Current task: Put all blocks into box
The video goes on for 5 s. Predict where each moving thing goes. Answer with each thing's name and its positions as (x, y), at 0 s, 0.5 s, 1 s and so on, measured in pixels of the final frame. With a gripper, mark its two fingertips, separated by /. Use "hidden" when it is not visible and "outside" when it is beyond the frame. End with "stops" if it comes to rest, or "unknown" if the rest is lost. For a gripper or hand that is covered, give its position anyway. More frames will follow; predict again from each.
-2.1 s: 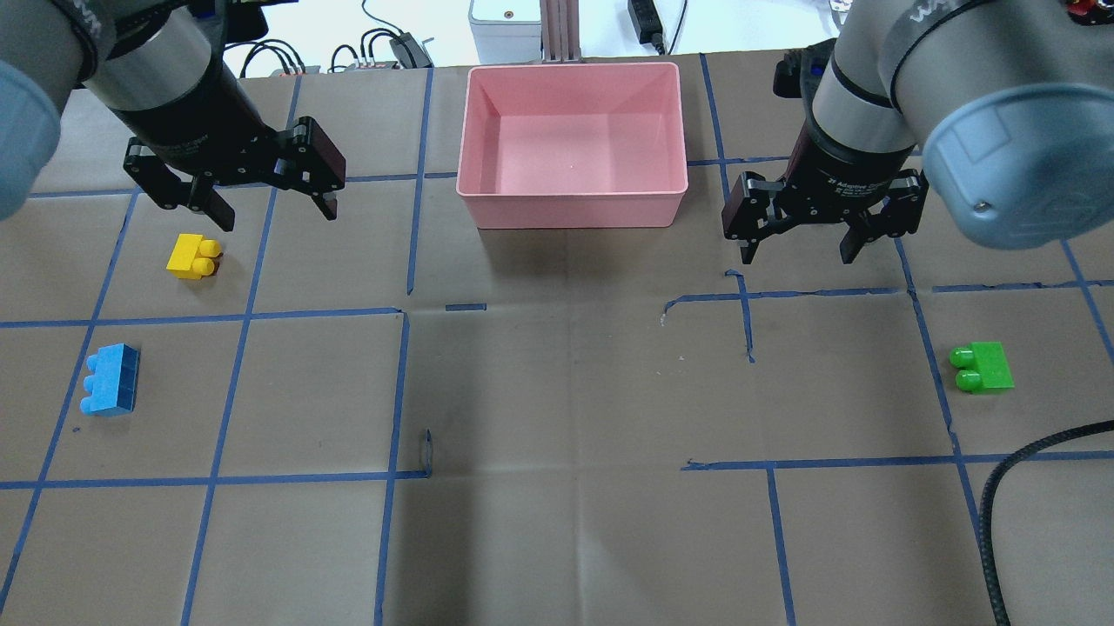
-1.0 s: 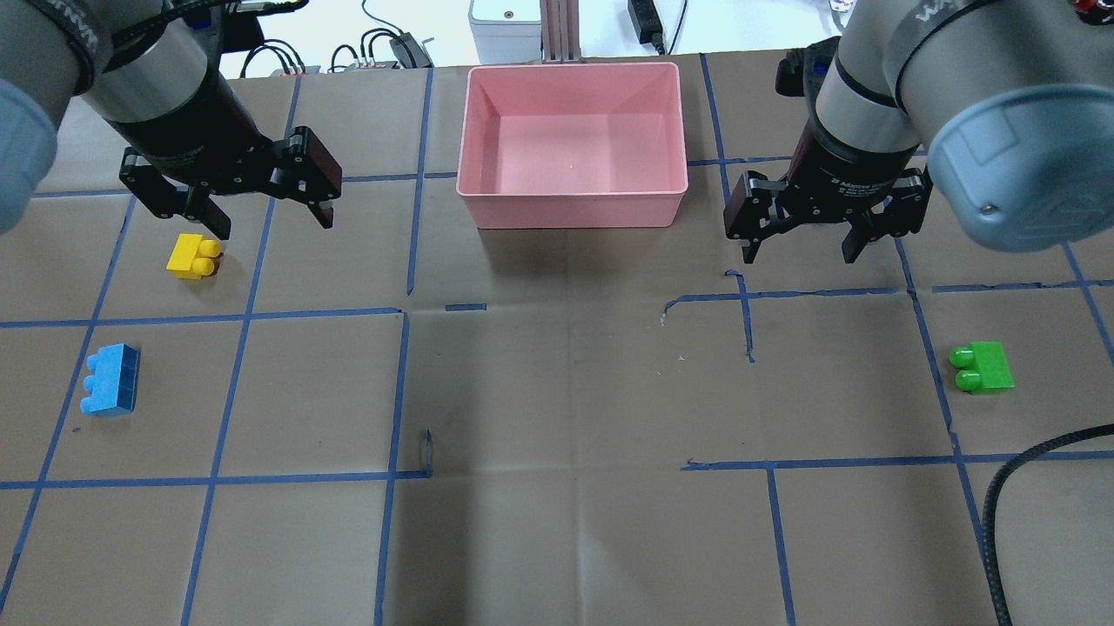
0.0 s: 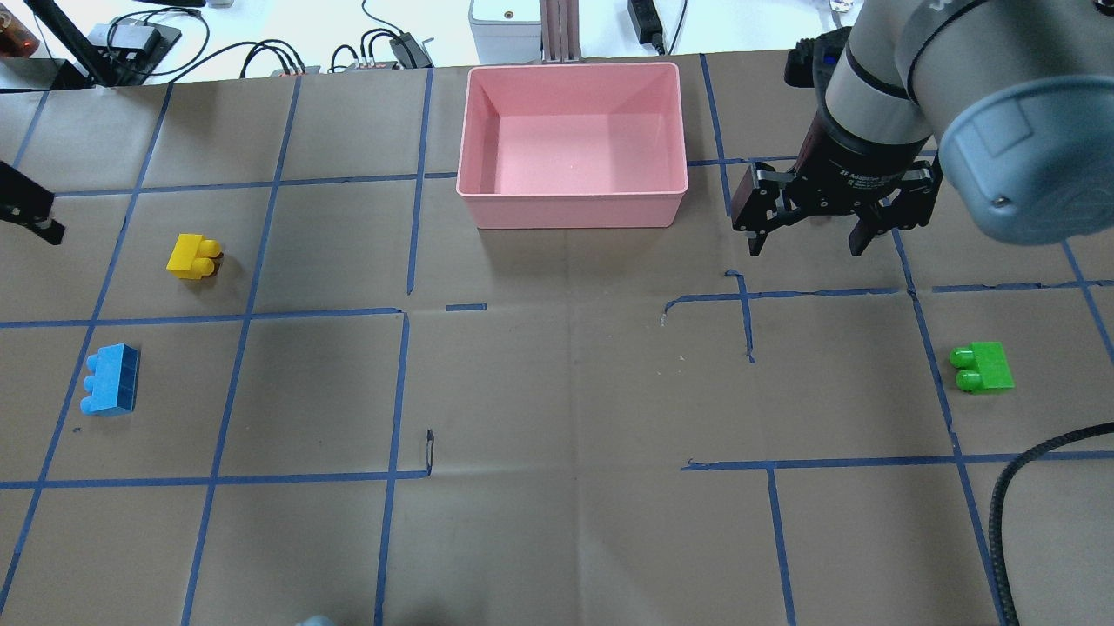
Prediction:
blue block: (110, 379) (110, 379) (110, 379) (110, 379) (110, 379) (110, 379) (110, 379) (105, 376) (93, 369) (81, 362) (67, 245)
green block: (982, 367) (982, 367) (982, 367) (982, 367) (982, 367) (982, 367) (982, 367) (983, 367) (987, 368) (990, 369) (1024, 340)
robot's left gripper: outside/(68, 234) outside/(12, 287) outside/(54, 320) (23, 338)/(88, 330) (65, 344)/(124, 336) (83, 353)/(141, 346) (86, 363)/(144, 356) (93, 367)/(145, 362) (99, 373)/(137, 370) (75, 352)/(114, 349) (52, 235)/(96, 234)
robot's right gripper: (756, 248)/(848, 249) (776, 247)/(867, 243) (916, 225)/(1005, 215) (1006, 233)/(1096, 228) (989, 299)/(1070, 296) (969, 331)/(1043, 326) (960, 356)/(1029, 348) (952, 366)/(1018, 358) (950, 368)/(1013, 361) (960, 369)/(1004, 365) (987, 342)/(1033, 336)

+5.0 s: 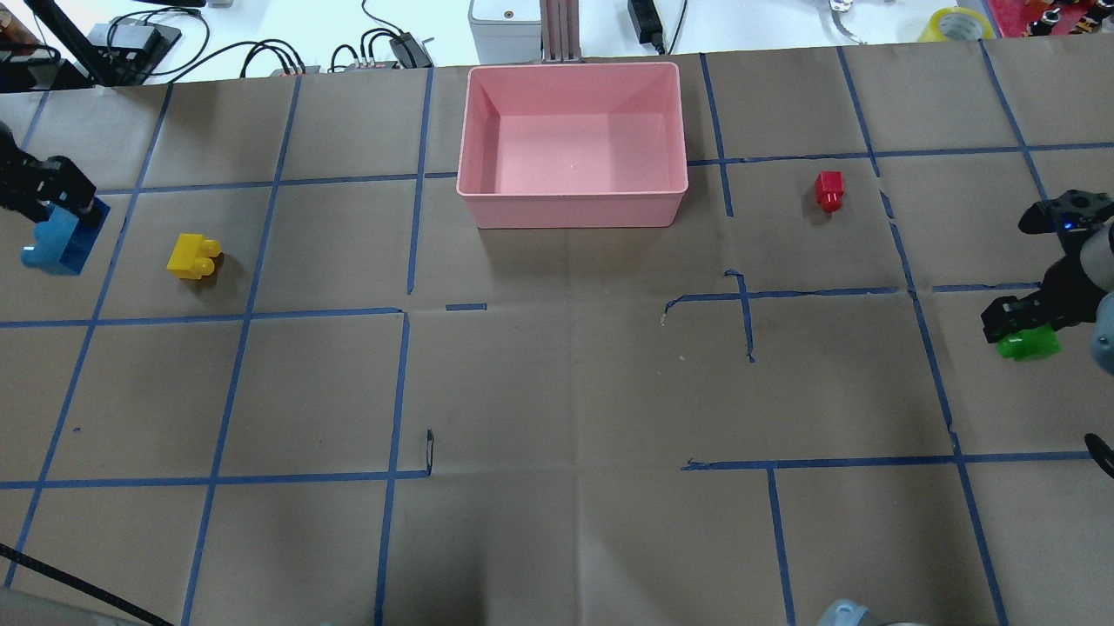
blue block: (66, 235) (207, 133) (380, 88) (481, 119) (516, 164) (520, 174) stops
green block: (1027, 337) (984, 227) (845, 153) (709, 107) (633, 94) (579, 137) (542, 186) stops
robot's left gripper: (57, 222)/(102, 222) (191, 112)/(237, 111) (376, 61)/(421, 58) (471, 106)/(510, 104) (484, 116)/(529, 115) (419, 67)/(483, 60) (307, 45)/(373, 35) (159, 79)/(226, 72) (80, 152)/(143, 155) (114, 207)/(172, 209) (147, 232)/(201, 232)
robot's right gripper: (989, 334)/(1036, 328) (963, 215)/(1015, 208) (803, 143)/(849, 141) (675, 97)/(714, 92) (605, 84)/(640, 78) (581, 89)/(633, 81) (620, 80)/(674, 72) (757, 105)/(820, 89) (822, 146)/(892, 135) (807, 162)/(869, 157) (797, 177)/(855, 174)

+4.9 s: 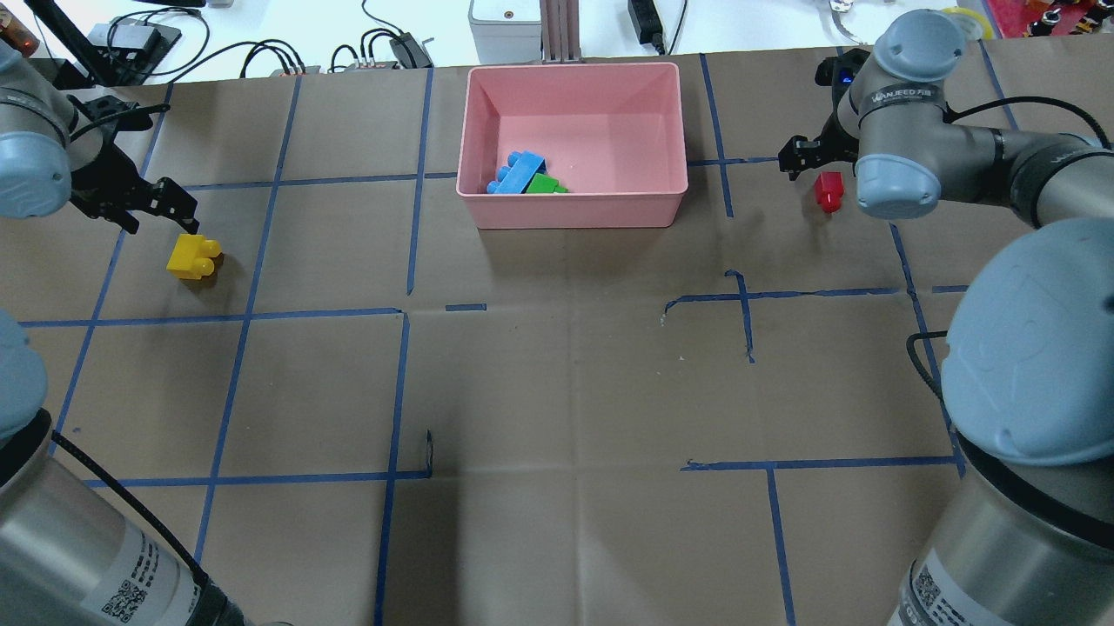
yellow block: (193, 256) (193, 256) (193, 256) (191, 256) (175, 241) (129, 193) (134, 119) (269, 92) (388, 88) (484, 112) (523, 140)
red block: (829, 191) (829, 191) (829, 191) (835, 184) (834, 150) (756, 107) (613, 109) (595, 159) (590, 174) stops
robot's left gripper: (140, 228)/(195, 228) (162, 247)/(215, 247) (179, 263)/(229, 263) (185, 262)/(219, 262) (172, 247)/(207, 248) (117, 201)/(157, 202) (126, 129)/(170, 127) (254, 99)/(299, 92) (377, 97)/(419, 88) (467, 123)/(506, 113) (509, 150)/(546, 141)
robot's right gripper: (797, 174)/(855, 170) (803, 187)/(861, 184) (810, 194)/(857, 192) (822, 189)/(844, 188) (832, 153)/(855, 152) (736, 105)/(761, 106) (599, 100)/(622, 107) (563, 108)/(609, 125) (589, 103)/(648, 118) (702, 140)/(773, 138) (737, 188)/(825, 184)

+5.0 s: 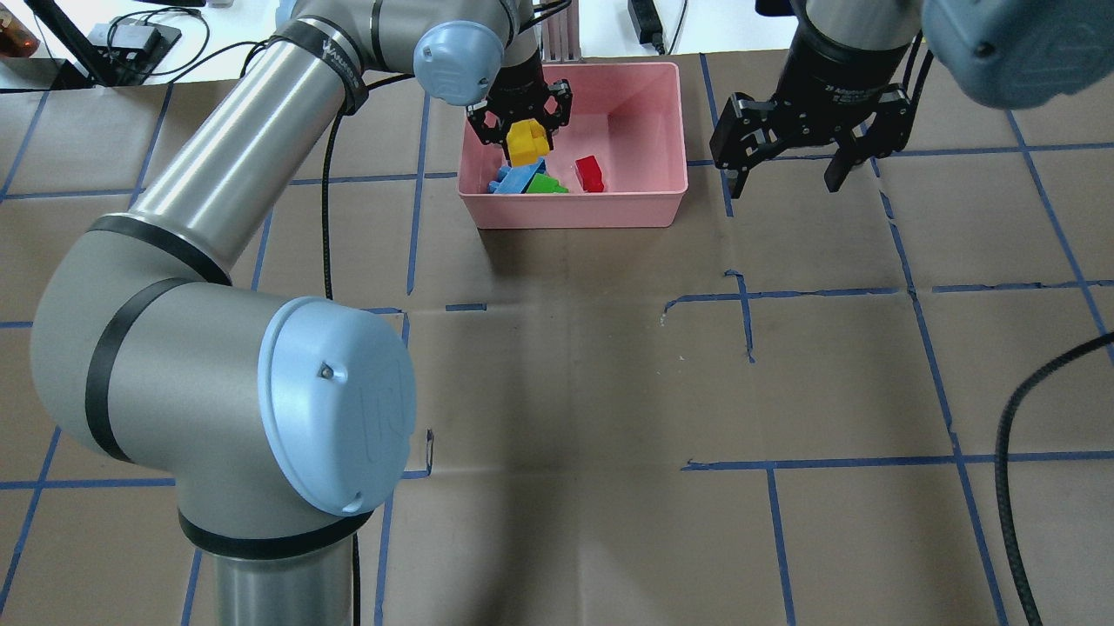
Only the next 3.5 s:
yellow block: (526, 143) (541, 168) stops
robot's left gripper: (511, 150)/(549, 141) (509, 128)/(569, 114) (412, 91)/(482, 81) (298, 122)/(377, 115) (272, 174)/(357, 172) (269, 191)/(355, 189) stops
robot's right gripper: (737, 196)/(826, 192) (738, 268)/(831, 261) (739, 270)/(833, 263) (741, 269)/(834, 262) (742, 269)/(836, 261) (753, 269)/(848, 259) (753, 262)/(846, 252) (750, 254)/(843, 245)

